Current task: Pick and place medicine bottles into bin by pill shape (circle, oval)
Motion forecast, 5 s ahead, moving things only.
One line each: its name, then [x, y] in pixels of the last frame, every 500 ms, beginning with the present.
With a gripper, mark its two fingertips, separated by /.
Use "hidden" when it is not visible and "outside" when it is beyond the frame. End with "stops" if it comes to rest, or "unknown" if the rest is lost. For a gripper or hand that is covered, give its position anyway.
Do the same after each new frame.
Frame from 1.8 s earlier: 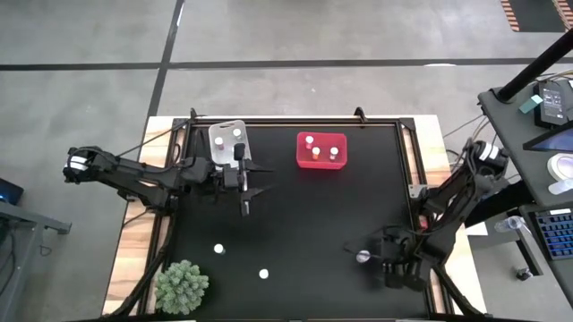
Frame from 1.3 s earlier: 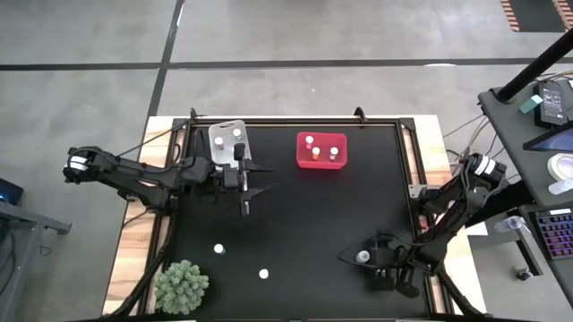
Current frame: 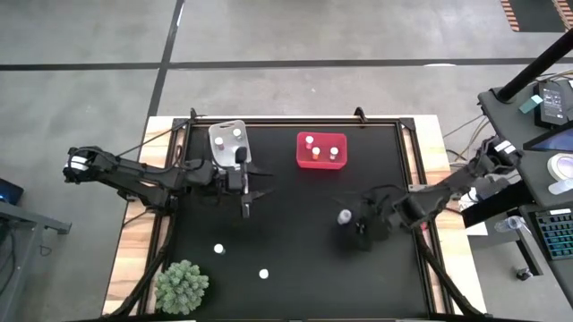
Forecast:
clear medicine bottle with white cap: [344, 217] [324, 198] [305, 183] [293, 179] [290, 178] [290, 178] [289, 178] [280, 172] [261, 159] [243, 145] [232, 137]
left gripper: [276, 174]/[276, 190] [275, 176]/[275, 191] [276, 176]/[275, 192] [276, 169]/[274, 186] [285, 169]/[283, 187] [292, 172]/[290, 187] [292, 173]/[291, 185] [283, 169]/[283, 178] [261, 156]/[265, 163] [242, 142]/[249, 149] [230, 135]/[237, 141]
right gripper: [344, 212]/[340, 223] [323, 193]/[321, 203] [302, 179]/[302, 188] [290, 175]/[290, 184] [288, 174]/[288, 183] [288, 174]/[288, 183] [288, 173]/[288, 184] [291, 167]/[291, 183] [296, 158]/[296, 175] [302, 152]/[301, 170] [306, 151]/[305, 169]

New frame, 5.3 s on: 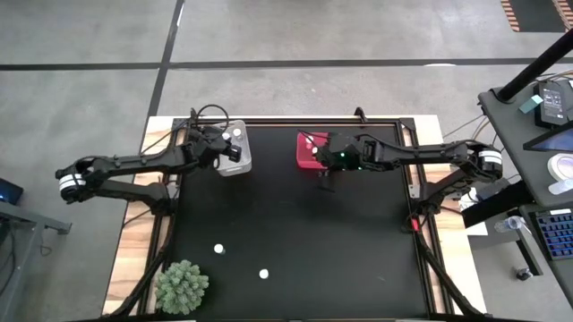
clear medicine bottle with white cap: [228, 140] hidden hidden hidden hidden [235, 153] stops
left gripper: [227, 137]/[234, 143] [230, 145]/[237, 151] [232, 148]/[239, 155] [232, 148]/[241, 157] [231, 144]/[244, 156] [235, 136]/[247, 148] [246, 148]/[252, 160] [258, 162]/[262, 174] [264, 174]/[267, 186] [268, 184]/[270, 197] [270, 190]/[272, 203]
right gripper: [308, 150]/[306, 168] [308, 150]/[306, 168] [308, 150]/[306, 168] [308, 150]/[306, 168] [308, 151]/[306, 169] [309, 156]/[307, 173] [307, 175]/[309, 191] [306, 204]/[308, 219] [296, 223]/[300, 239] [285, 240]/[291, 256] [275, 253]/[282, 269]

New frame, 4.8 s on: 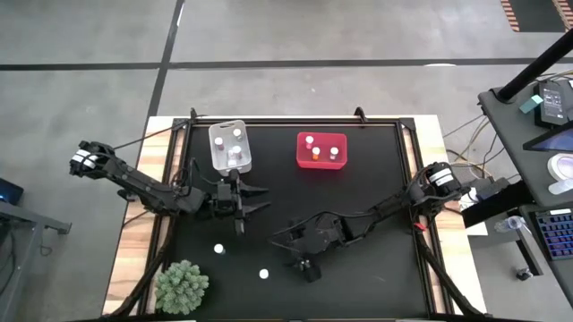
small white-capped medicine bottle: [263, 274] [263, 274] [263, 274] [263, 274] [263, 274] [263, 272] [271, 255] [290, 210] [309, 162] [322, 134] [323, 134]
left gripper: [270, 190]/[272, 203] [270, 190]/[272, 203] [270, 190]/[272, 203] [270, 190]/[272, 203] [270, 190]/[272, 203] [268, 188]/[270, 201] [262, 183]/[264, 197] [255, 175]/[259, 190] [250, 165]/[256, 180] [251, 151]/[254, 166] [251, 146]/[254, 162]
right gripper: [278, 250]/[286, 266] [269, 258]/[277, 275] [259, 265]/[269, 280] [258, 267]/[267, 280] [259, 269]/[266, 279] [260, 268]/[265, 276] [267, 251]/[272, 259] [287, 206]/[289, 215] [309, 158]/[307, 167] [323, 131]/[318, 138] [324, 131]/[319, 138]

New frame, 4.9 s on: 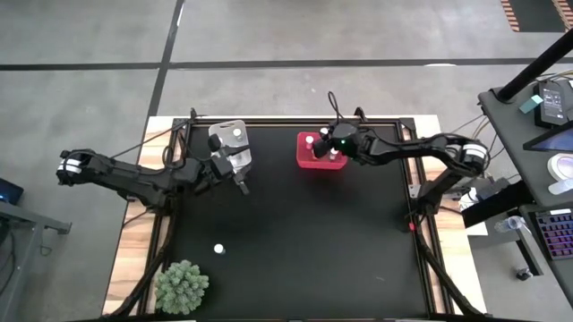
left gripper: [251, 146]/[254, 162] [251, 146]/[254, 162] [251, 146]/[254, 162] [251, 146]/[254, 162] [251, 146]/[254, 162] [251, 146]/[254, 162] [251, 146]/[254, 162] [255, 148]/[259, 162] [267, 155]/[271, 167] [286, 164]/[289, 176] [298, 174]/[304, 185]
right gripper: [324, 131]/[320, 138] [323, 133]/[319, 140] [326, 136]/[322, 143] [328, 137]/[323, 145] [328, 139]/[324, 146] [330, 136]/[323, 146] [331, 136]/[321, 148] [336, 153]/[330, 165] [346, 162]/[343, 176] [355, 165]/[352, 180] [365, 162]/[364, 177]

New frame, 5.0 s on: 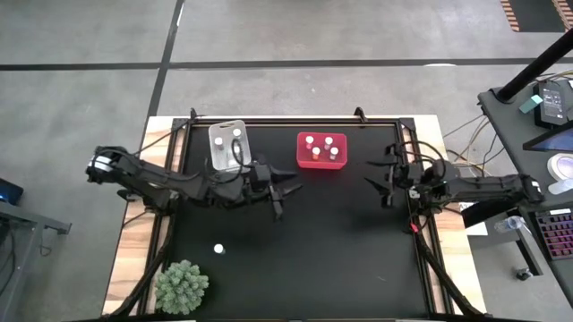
left gripper: [298, 174]/[304, 185] [301, 181]/[306, 191] [275, 215]/[272, 228] [249, 236]/[239, 251] [230, 238]/[219, 252] [227, 240]/[216, 253] [226, 241]/[216, 253] [226, 241]/[215, 253] [226, 240]/[215, 252] stops
right gripper: [365, 162]/[364, 177] [377, 160]/[376, 175] stops

